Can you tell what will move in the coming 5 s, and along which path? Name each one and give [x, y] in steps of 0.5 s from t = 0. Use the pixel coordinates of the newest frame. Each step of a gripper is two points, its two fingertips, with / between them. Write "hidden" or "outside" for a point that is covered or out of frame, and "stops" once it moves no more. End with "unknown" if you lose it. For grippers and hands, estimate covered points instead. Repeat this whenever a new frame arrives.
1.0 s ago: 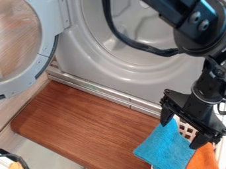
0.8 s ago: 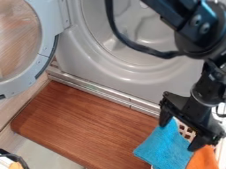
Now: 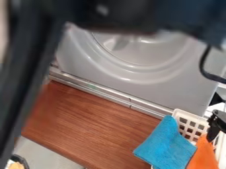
white plastic laundry basket: [190, 150] [190, 150] [193, 151] [188, 148] [181, 147] [149, 139] [115, 129] [91, 119] [66, 113] [72, 112] [78, 107]
blue cloth: [165, 147] [166, 147] [169, 148] [168, 143] [162, 141] [131, 136] [100, 123] [79, 112] [55, 108] [61, 107] [66, 103]
orange cloth: [202, 161] [202, 161] [206, 162] [202, 159] [200, 158] [168, 151] [125, 142] [94, 132] [69, 127] [75, 124] [83, 118]
black robot gripper: [209, 141]/[225, 162] [210, 151]/[225, 168] [213, 155]/[225, 168] [214, 150]/[223, 159] [214, 151]/[223, 160] [184, 143]/[192, 151] [144, 128]/[151, 136] [116, 117]/[122, 124] [91, 111]/[97, 118] [94, 109]/[99, 116] [99, 105]/[106, 110]

